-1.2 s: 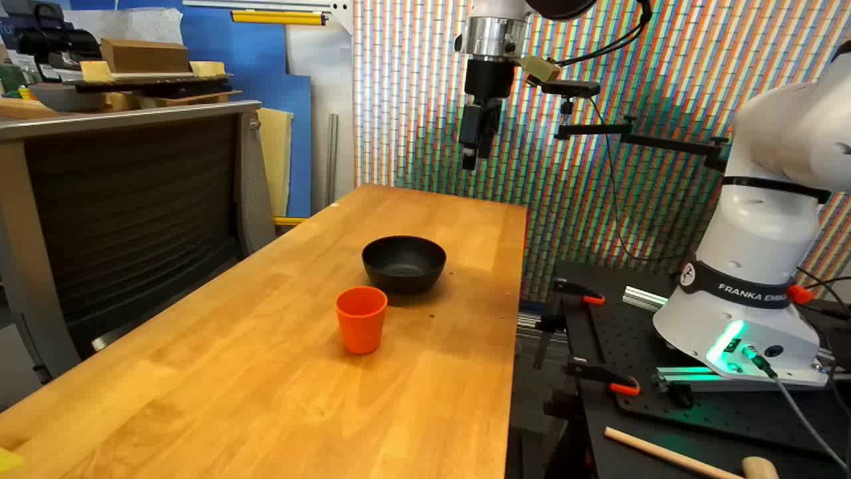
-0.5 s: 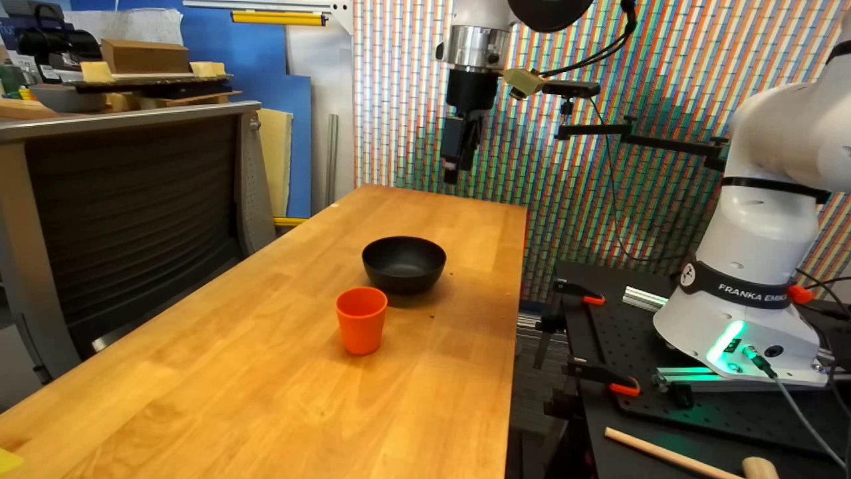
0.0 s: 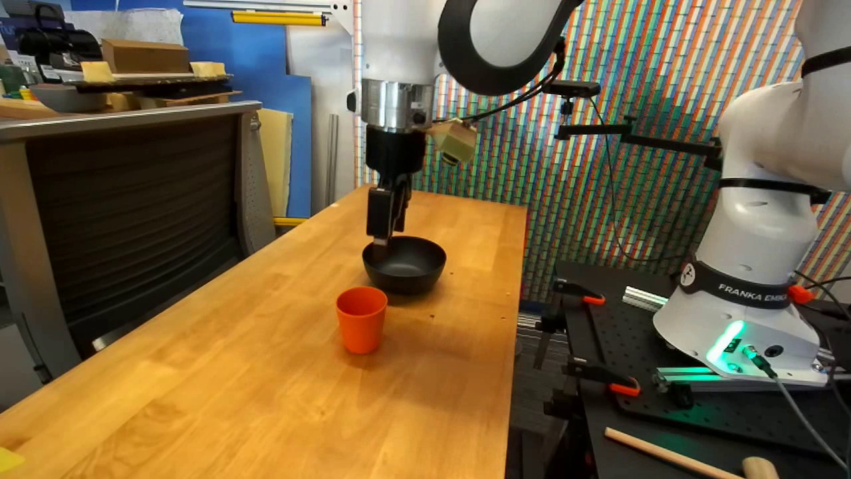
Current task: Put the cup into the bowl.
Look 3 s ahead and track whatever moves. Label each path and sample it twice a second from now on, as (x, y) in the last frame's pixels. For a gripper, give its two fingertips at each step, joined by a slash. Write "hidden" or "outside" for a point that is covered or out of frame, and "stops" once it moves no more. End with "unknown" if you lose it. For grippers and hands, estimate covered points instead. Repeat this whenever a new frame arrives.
orange cup: (362, 319) (362, 319) (356, 304) (363, 271) (402, 234) (415, 264) (418, 268)
gripper: (396, 231)/(382, 258) (383, 282)/(371, 314) (372, 307)/(366, 321) (362, 232)/(361, 233) (415, 218)/(413, 218) (428, 256)/(423, 260) (424, 170)/(408, 183)

